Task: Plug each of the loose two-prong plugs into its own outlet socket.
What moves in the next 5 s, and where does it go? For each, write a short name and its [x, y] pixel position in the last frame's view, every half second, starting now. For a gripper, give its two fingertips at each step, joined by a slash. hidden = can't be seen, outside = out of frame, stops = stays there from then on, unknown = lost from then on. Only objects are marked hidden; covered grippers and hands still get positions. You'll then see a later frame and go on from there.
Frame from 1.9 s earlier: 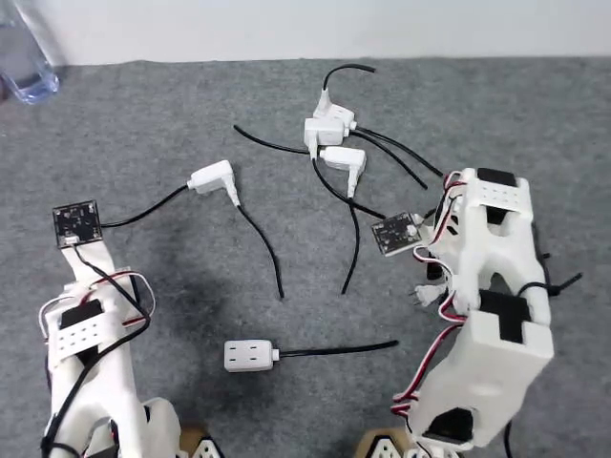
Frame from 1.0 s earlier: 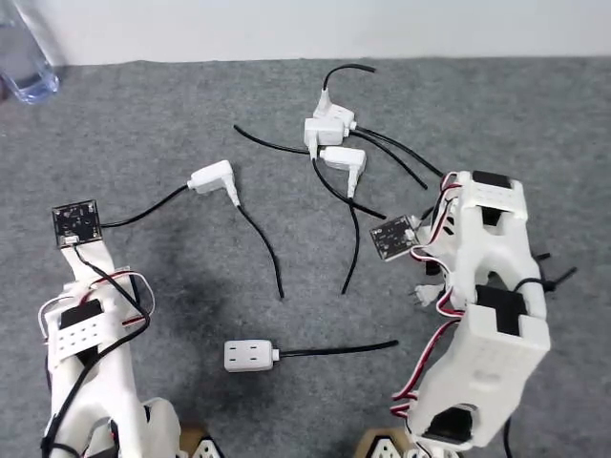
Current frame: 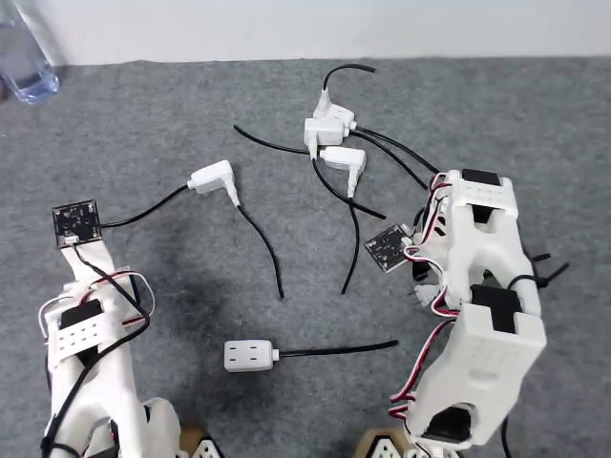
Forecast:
right gripper: [424, 281]/[449, 261] [420, 281]/[446, 263] [416, 282]/[443, 264] [416, 285]/[443, 267] [429, 301]/[450, 277] [438, 313]/[455, 284] [435, 313]/[448, 283] [431, 313]/[440, 281] [432, 311]/[440, 281] [429, 308]/[434, 283] [428, 304]/[430, 285]

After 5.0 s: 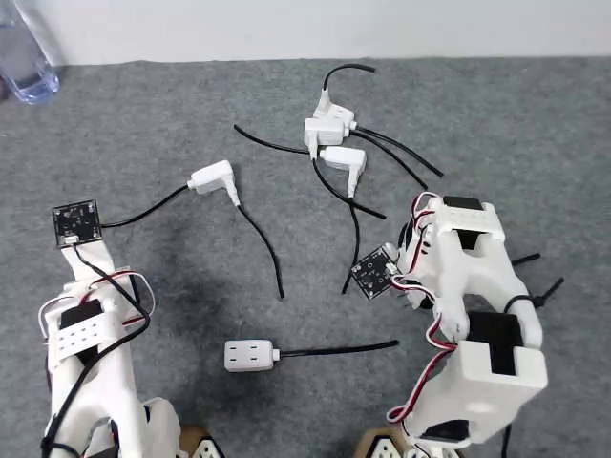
white two-prong plug with black cord: [432, 292] [412, 288] [392, 285] [362, 277] [348, 272] hidden [332, 265] [332, 265] hidden hidden hidden
left gripper: [103, 279]/[124, 274] [104, 268]/[126, 258] [105, 258]/[129, 241] [147, 246]/[178, 225] [209, 247]/[244, 228] [225, 252]/[263, 234] [225, 254]/[263, 229] [237, 264]/[288, 243] [243, 263]/[302, 247] [241, 261]/[300, 244] [238, 260]/[294, 241]
right gripper: [428, 304]/[430, 285] [403, 298]/[406, 280] [378, 292]/[383, 274] [347, 281]/[352, 264] [322, 277]/[325, 261] [305, 277]/[308, 261] [314, 267]/[318, 252] [317, 267]/[321, 251] [322, 269]/[326, 253] [319, 268]/[322, 252] [313, 266]/[316, 250]

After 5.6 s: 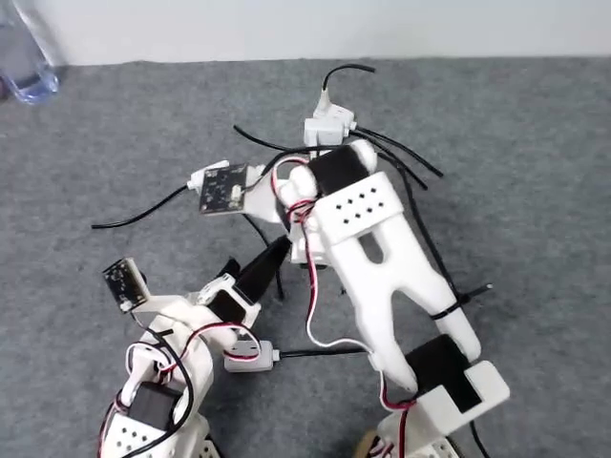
white two-prong plug with black cord: [318, 256] [310, 258] [315, 258] [315, 257] [315, 258] [318, 253] [320, 249] [286, 281] [263, 305] [272, 300] [292, 285]
left gripper: [233, 258]/[288, 237] [237, 259]/[284, 244] [237, 254]/[284, 241] [235, 252]/[282, 239] [234, 250]/[284, 240] [223, 251]/[274, 235] [212, 252]/[264, 229] [137, 287]/[180, 256] [70, 321]/[107, 269] [42, 316]/[96, 259] [24, 293]/[108, 243]
right gripper: [306, 263]/[308, 247] [298, 265]/[300, 249] [302, 265]/[303, 249] [301, 265]/[302, 249] [303, 268]/[304, 251] [307, 265]/[307, 248] [310, 262]/[311, 245] [278, 296]/[276, 280] [257, 322]/[254, 305] [266, 316]/[263, 299] [285, 299]/[283, 283]

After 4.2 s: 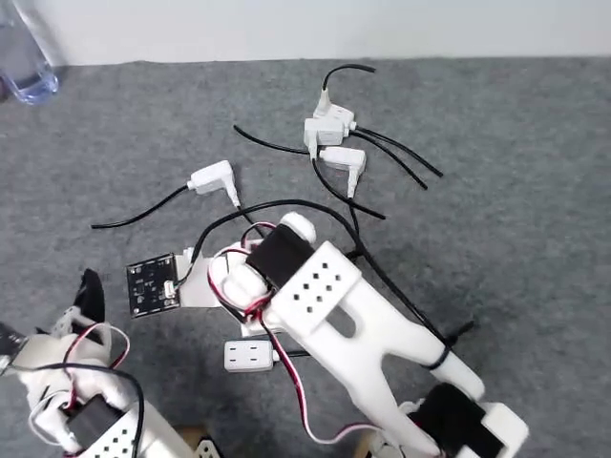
white two-prong plug with black cord: [260, 309] [280, 294] [298, 279] [300, 277] [291, 286] [263, 315] [244, 337] [238, 347] stops
left gripper: [52, 330]/[89, 269] [34, 307]/[101, 253] [13, 303]/[101, 239] outside outside outside [0, 294]/[15, 276] [0, 311]/[34, 290] stops
right gripper: [255, 325]/[251, 309] [273, 309]/[271, 293] [290, 294]/[288, 277] [292, 292]/[290, 275] [284, 300]/[282, 284] [257, 328]/[254, 312] [239, 349]/[235, 333] [235, 360]/[230, 344] stops

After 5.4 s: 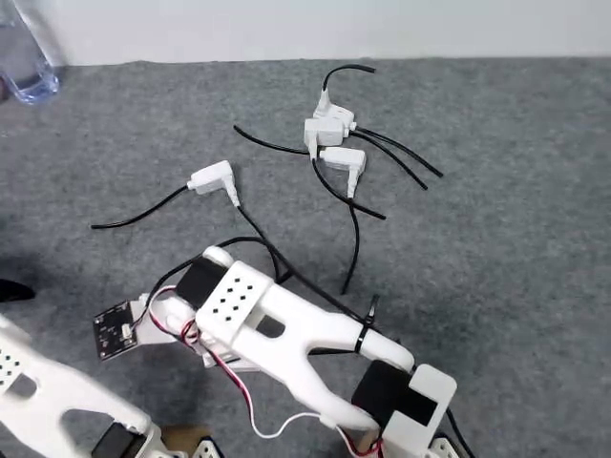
white outlet socket with black cord: [260, 355] [262, 351] [260, 353] [258, 353] [258, 354] [261, 359] [261, 362] [285, 325] [322, 269] [364, 187] [347, 181]
right gripper: [234, 361]/[227, 344] [235, 356]/[229, 340] [236, 361]/[230, 345] [233, 364]/[227, 347] [236, 365]/[230, 346] [253, 373]/[245, 340] [258, 377]/[251, 345] [280, 341]/[276, 310] [312, 283]/[314, 254] [349, 198]/[366, 171] [336, 191]/[353, 165]

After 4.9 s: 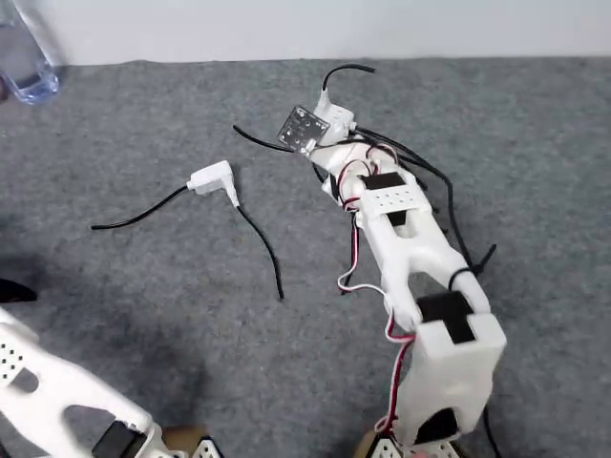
white outlet socket with black cord: [348, 181] [343, 178] [337, 175] stops
left gripper: [0, 315]/[38, 298] [0, 291]/[49, 272] [8, 255]/[71, 236] [45, 217]/[136, 201] [68, 256]/[178, 242] [81, 310]/[192, 292] [94, 303]/[188, 277] [127, 317]/[210, 309] [139, 313]/[230, 312] stops
right gripper: [336, 192]/[353, 166] [333, 189]/[354, 160] [334, 194]/[360, 159] [361, 217]/[412, 175] [397, 246]/[479, 211] [418, 306]/[517, 284] [428, 302]/[520, 311] [416, 331]/[496, 341] [379, 333]/[457, 322] [384, 332]/[463, 323] [384, 332]/[463, 323]

